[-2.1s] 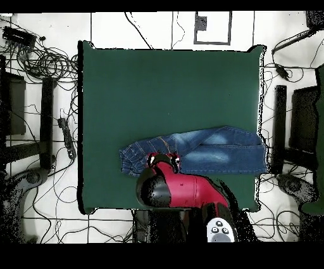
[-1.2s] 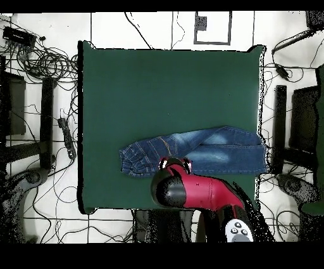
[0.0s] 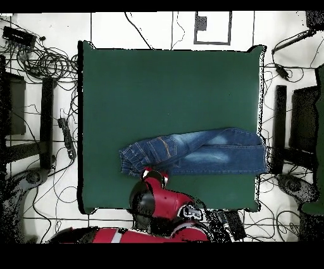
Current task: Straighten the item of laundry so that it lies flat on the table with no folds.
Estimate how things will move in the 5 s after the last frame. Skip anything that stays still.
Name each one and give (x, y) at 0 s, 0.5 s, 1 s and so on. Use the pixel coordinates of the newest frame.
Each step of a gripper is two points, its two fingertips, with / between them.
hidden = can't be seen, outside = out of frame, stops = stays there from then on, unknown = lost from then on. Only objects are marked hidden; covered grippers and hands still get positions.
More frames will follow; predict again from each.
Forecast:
gripper: (154, 167)/(163, 171) (154, 168)/(163, 172) (155, 169)/(163, 173) (155, 168)/(163, 172) (155, 168)/(163, 172) (155, 168)/(164, 171) (156, 167)/(164, 169) (156, 166)/(164, 168) (155, 164)/(164, 166) (154, 150)/(163, 152) (153, 144)/(162, 146)

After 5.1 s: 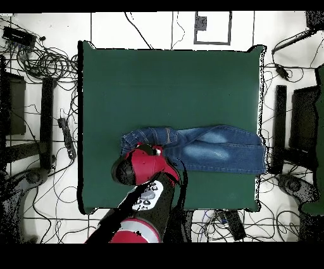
blue jeans: (195, 149) (194, 148) (193, 146) (192, 144) stops
gripper: (153, 143)/(162, 145) (144, 135)/(154, 138) (137, 124)/(147, 126) (144, 109)/(154, 111) (139, 109)/(149, 112) (129, 116)/(139, 118) (120, 120)/(131, 123) (128, 134)/(137, 139) (131, 138)/(137, 146) (132, 137)/(137, 143) (134, 138)/(135, 139)

